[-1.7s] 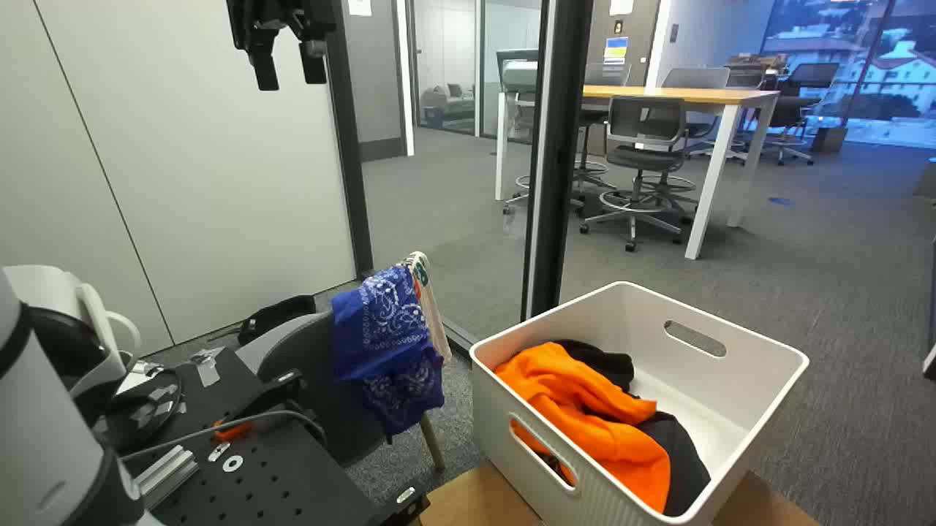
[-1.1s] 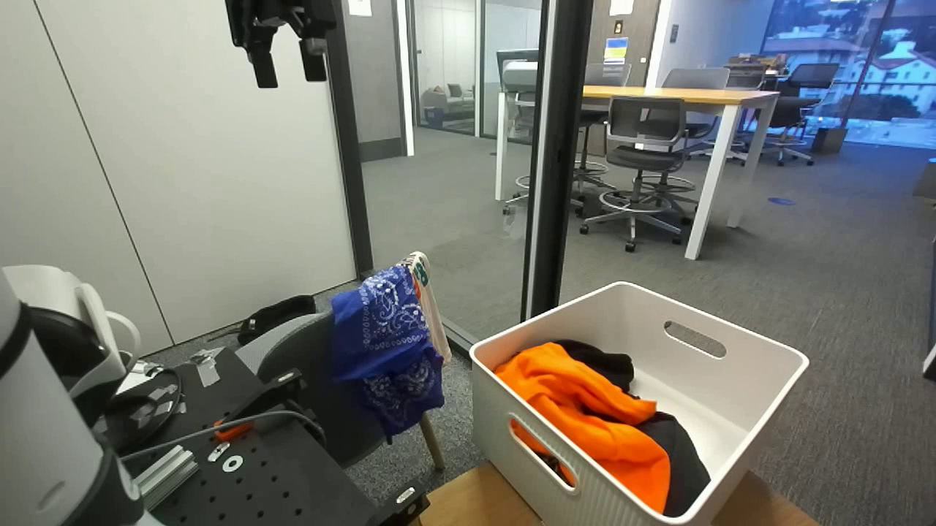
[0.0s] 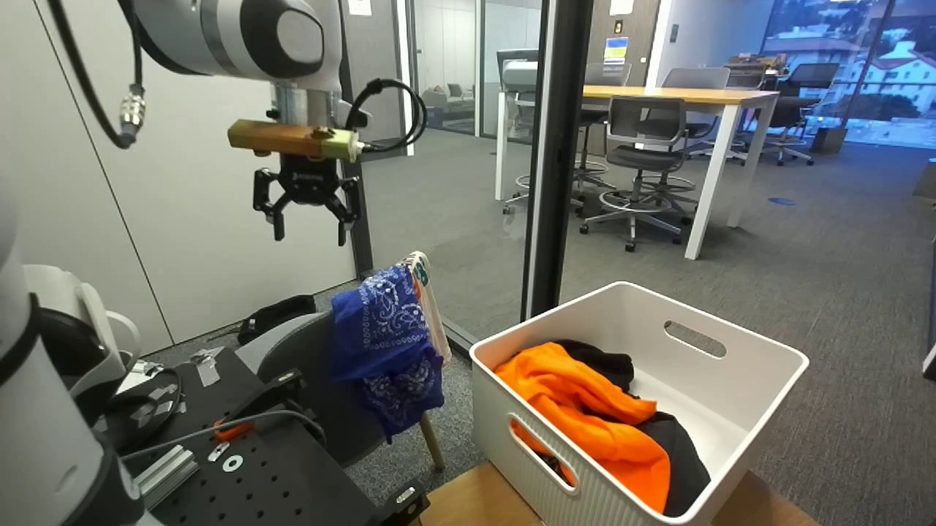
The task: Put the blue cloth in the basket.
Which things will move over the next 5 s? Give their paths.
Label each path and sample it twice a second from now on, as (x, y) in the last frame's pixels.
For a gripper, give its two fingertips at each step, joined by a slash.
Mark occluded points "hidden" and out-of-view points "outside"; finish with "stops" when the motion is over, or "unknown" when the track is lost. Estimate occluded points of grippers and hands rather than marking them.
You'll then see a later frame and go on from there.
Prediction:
gripper: (340, 245)/(282, 241) (317, 284)/(261, 283) (323, 282)/(270, 290) (335, 280)/(286, 296) (356, 286)/(311, 306) (366, 293)/(323, 315) (373, 284)/(333, 309) (379, 280)/(341, 307) (374, 283)/(337, 312) (352, 286)/(317, 315) (340, 284)/(307, 313)

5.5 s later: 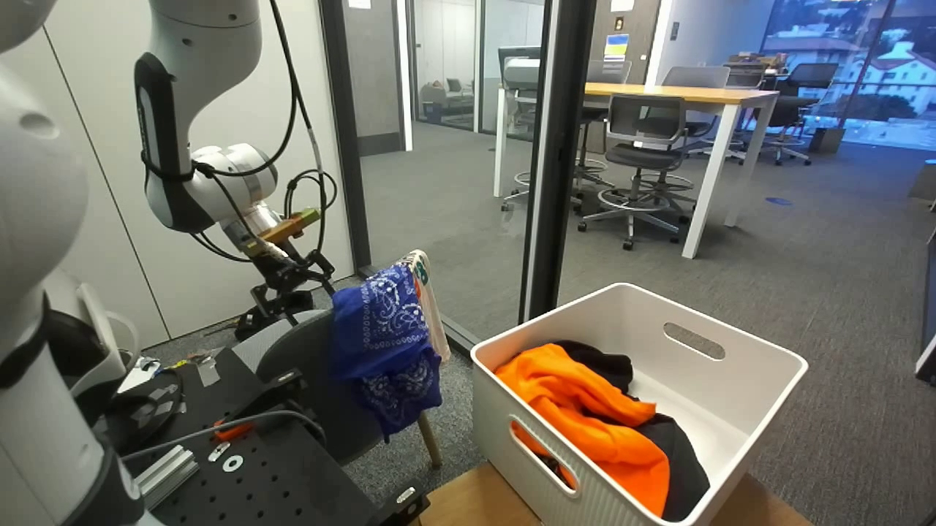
blue paisley bandana: (388, 348) (388, 348) (388, 348) (388, 346) (388, 345) (387, 345) (386, 347) (389, 346) (428, 332) (509, 313) (584, 309)
gripper: (333, 297)/(298, 324) (358, 308)/(324, 337) (361, 302)/(328, 334) (369, 291)/(337, 324) (373, 287)/(340, 321) (370, 296)/(354, 314) (373, 296)/(370, 299) (379, 293)/(377, 296) (445, 274)/(443, 278) (518, 209)/(517, 214) (588, 103)/(588, 109)

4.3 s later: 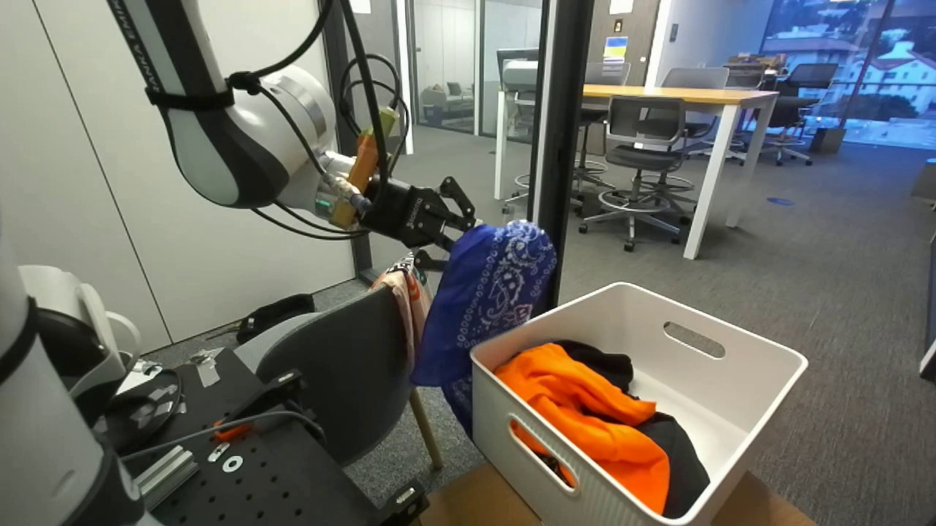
blue paisley bandana: (484, 314) (559, 311) (635, 307) (703, 307) (683, 344) (671, 367) (664, 381) (666, 419) (667, 437) stops
gripper: (496, 240)/(495, 245) (561, 133)/(561, 139) (657, 83)/(657, 91) (741, 143)/(737, 152) (738, 216)/(732, 221) (738, 265)/(730, 267) (723, 287)/(716, 288) (737, 306)/(686, 308) (693, 306)/(620, 294) (600, 337)/(548, 306) (535, 392)/(496, 352)

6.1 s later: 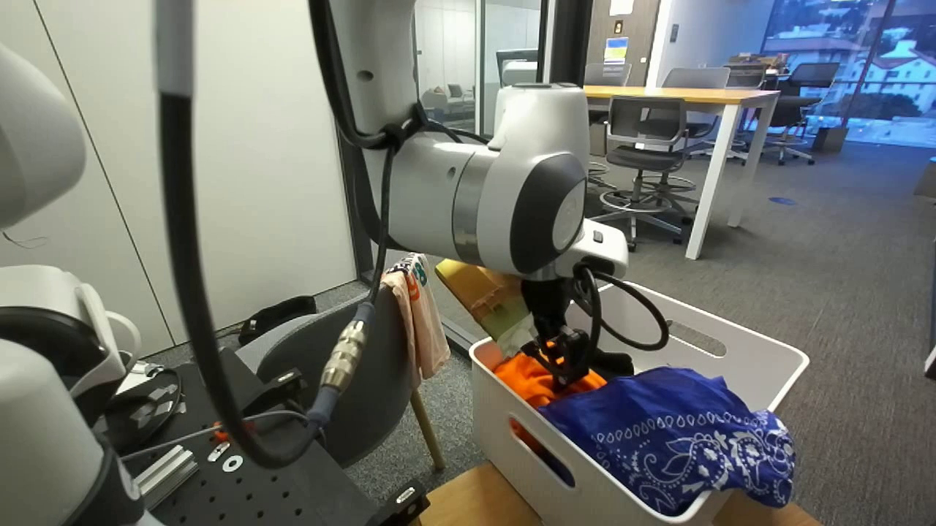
blue paisley bandana: (667, 437) (667, 437) (667, 437) (667, 437) (667, 437) (666, 437) (665, 437) (659, 435) (649, 428) (633, 417) (613, 405)
orange cloth: (585, 421) (585, 421) (585, 421) (585, 421) (584, 422) (583, 422) (581, 422) (574, 415) (555, 388) (535, 337) (516, 276)
gripper: (558, 386)/(517, 345) (562, 385)/(521, 343) (560, 393)/(519, 349) (554, 400)/(515, 355) (549, 408)/(512, 360) (540, 408)/(516, 374) (535, 397)/(530, 391) (529, 388)/(525, 383) (519, 347)/(515, 341) (512, 291)/(509, 284) (496, 221)/(492, 215)

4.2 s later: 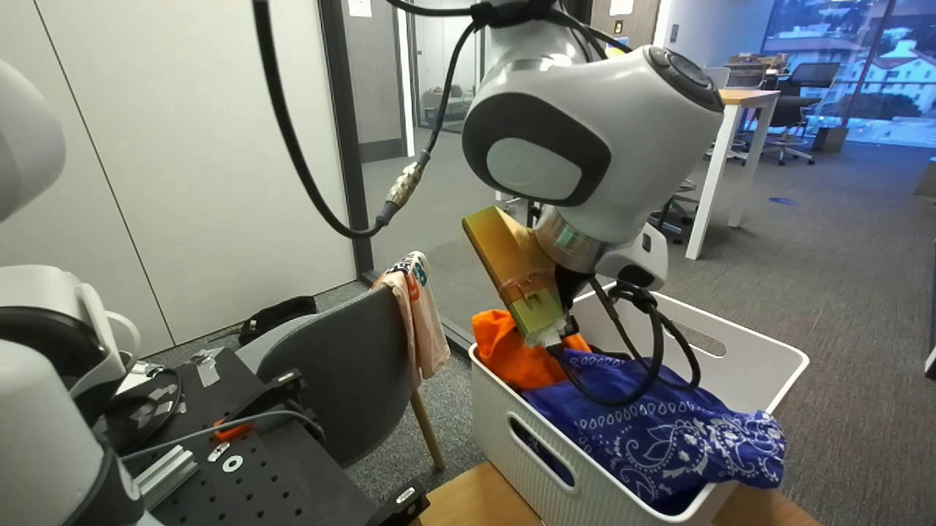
blue paisley bandana: (645, 425) (625, 412) (612, 407) (611, 413) stops
orange cloth: (546, 374) (527, 313) (504, 251) (471, 196) (426, 200) (383, 238) (351, 263) (341, 285) (344, 293) (348, 298) (349, 299)
gripper: (517, 330)/(514, 323) (508, 262)/(503, 256) (487, 195)/(482, 190) (459, 141)/(454, 137) (416, 142)/(411, 138) (371, 192)/(366, 187) (338, 213)/(333, 209) (316, 240)/(311, 235) (328, 258)/(323, 254) (338, 262)/(333, 258) (338, 260)/(334, 257)

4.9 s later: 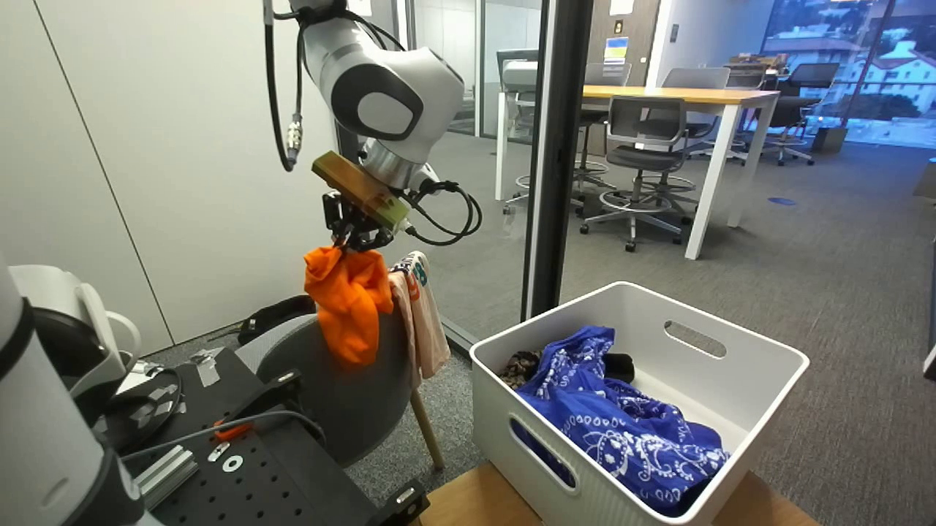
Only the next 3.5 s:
orange cloth: (350, 300) (344, 297) (340, 310) (335, 325) stops
gripper: (339, 260)/(334, 257) (347, 265)/(325, 250) (358, 267)/(318, 239) (362, 269)/(322, 242) (360, 257)/(318, 233) (333, 208)/(288, 190) (291, 108)/(235, 103) outside/(154, 1)

